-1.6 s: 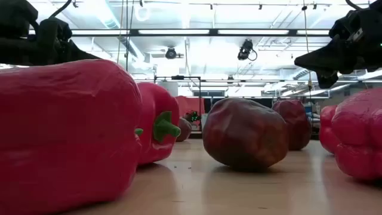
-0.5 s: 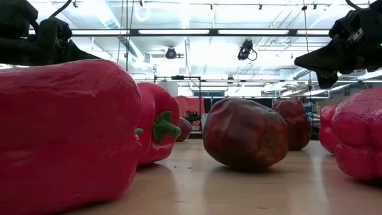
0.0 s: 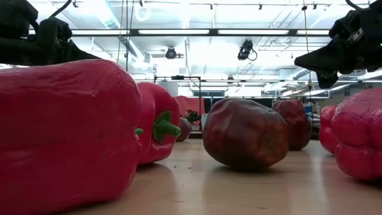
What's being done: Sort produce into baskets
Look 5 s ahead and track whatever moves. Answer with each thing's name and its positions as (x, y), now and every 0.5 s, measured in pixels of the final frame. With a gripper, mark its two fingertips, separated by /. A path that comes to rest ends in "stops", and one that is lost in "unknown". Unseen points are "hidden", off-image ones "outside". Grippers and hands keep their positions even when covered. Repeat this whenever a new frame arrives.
dark red apple: (292, 125) (292, 125) (292, 125) (292, 125) (292, 124) (294, 123) (295, 122) (315, 92) (293, 58) (213, 42) (169, 37)
robot's left gripper: (106, 62)/(106, 62) (106, 55)/(106, 55) (107, 54)/(107, 54) (114, 58)/(116, 54) (119, 66)/(122, 63) (121, 77)/(124, 74) (122, 80)/(124, 78) (121, 66)/(124, 64) (124, 61)/(127, 58) (140, 47)/(132, 38) (154, 35)/(143, 35)
robot's right gripper: (295, 61)/(295, 63) (294, 39)/(293, 40) (293, 34)/(293, 37) (285, 73)/(287, 83) (276, 78)/(277, 88) (286, 90)/(279, 101) (294, 133)/(285, 130) (315, 88)/(311, 94) (315, 49)/(316, 67) (181, 20)/(190, 42) (157, 22)/(165, 51)

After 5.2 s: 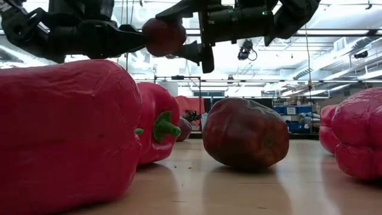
dark red apple: (164, 36) (165, 39) (151, 66) hidden hidden hidden hidden hidden hidden hidden hidden
robot's left gripper: (161, 36)/(151, 37) (173, 40)/(168, 38) (151, 70)/(158, 70) (133, 97)/(142, 99) (131, 107)/(140, 109) (144, 102)/(152, 100) (165, 93)/(174, 91) (178, 116)/(187, 117) (175, 132)/(182, 136) (178, 114)/(183, 117) (163, 90)/(168, 91)
robot's right gripper: (157, 18)/(166, 49) (157, 21)/(168, 52) (176, 69)/(194, 84) (183, 83)/(201, 94) (191, 96)/(208, 103) (193, 92)/(210, 99) (216, 69)/(234, 77) (230, 66)/(248, 71) (239, 66)/(257, 69) (255, 76)/(271, 78) (256, 77)/(271, 78)

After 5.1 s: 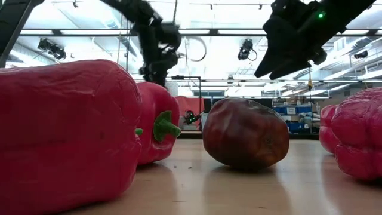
robot's left gripper: (156, 95)/(162, 97) (142, 110)/(149, 113) (158, 105)/(164, 105) (204, 84)/(199, 80) (234, 112)/(259, 95) (245, 122)/(279, 108) (232, 149)/(269, 142) (211, 113)/(233, 108) (222, 103)/(233, 97) (234, 111)/(232, 119) (221, 128)/(218, 131)
robot's right gripper: (256, 76)/(271, 78) (246, 76)/(260, 77) (248, 72)/(263, 73) (260, 82)/(273, 82) (290, 92)/(305, 89) (298, 91)/(311, 87) (299, 91)/(310, 84) (298, 89)/(310, 83) (303, 90)/(314, 85) stops

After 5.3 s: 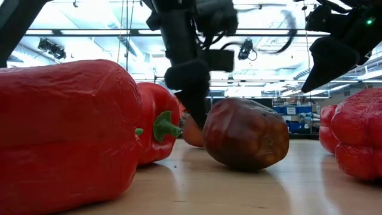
dark red apple: (201, 128) (176, 100) hidden hidden hidden hidden hidden hidden hidden hidden hidden
robot's left gripper: (207, 127)/(206, 130) (175, 96)/(179, 98) (147, 101)/(155, 104) (141, 103)/(150, 105) (137, 91)/(136, 84) (117, 61)/(86, 37) (91, 104)/(16, 90) (51, 130)/outside (53, 129)/(4, 130) (132, 69)/(128, 67) (153, 75)/(159, 79)
robot's right gripper: (305, 92)/(315, 86) (304, 93)/(314, 88) (304, 97)/(315, 91) (302, 95)/(313, 89) (304, 95)/(316, 90) (301, 92)/(312, 88) (298, 91)/(310, 87) (300, 93)/(311, 89) (300, 94)/(311, 89) (300, 93)/(311, 89) (295, 92)/(308, 88)

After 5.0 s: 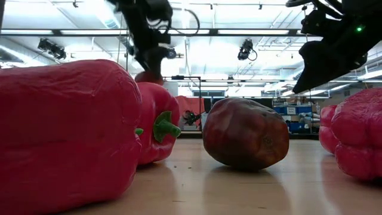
dark red apple: (246, 134) (246, 134) (246, 134) (246, 134) (257, 134) (286, 134) (286, 134) (284, 134) (241, 106) (189, 89) hidden
robot's left gripper: (153, 75)/(159, 79) (143, 100)/(149, 105) (135, 96)/(139, 100) (189, 55)/(193, 45) (237, 81)/(221, 81) (280, 86)/(257, 87) (303, 96)/(300, 90) (289, 126)/(282, 121) (247, 96)/(247, 92) (192, 79)/(195, 78) (159, 94)/(166, 96)
robot's right gripper: (295, 92)/(308, 88) (296, 92)/(308, 88) (296, 92)/(309, 88) (297, 93)/(309, 89) (297, 94)/(310, 89) (300, 97)/(313, 93) (300, 97)/(313, 93) (302, 98)/(314, 94) (303, 99)/(315, 95) (307, 105)/(318, 100) (304, 106)/(317, 101)

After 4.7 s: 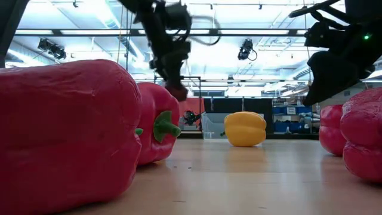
robot's left gripper: (174, 88)/(180, 89) (157, 102)/(162, 104) (160, 108)/(165, 112) (161, 94)/(169, 97) (161, 77)/(167, 73) (169, 63)/(169, 55) (167, 76)/(169, 70) (175, 73)/(178, 70) (188, 77)/(195, 73) (187, 81)/(195, 78) (187, 82)/(196, 77)
robot's right gripper: (306, 106)/(318, 101) (303, 105)/(315, 101) (303, 106)/(315, 101) (303, 106)/(315, 101) (301, 96)/(308, 96) (255, 65)/(260, 67) (240, 87)/(248, 91) (236, 87)/(244, 92) (255, 102)/(257, 104) (248, 109)/(253, 111) (247, 132)/(251, 132)

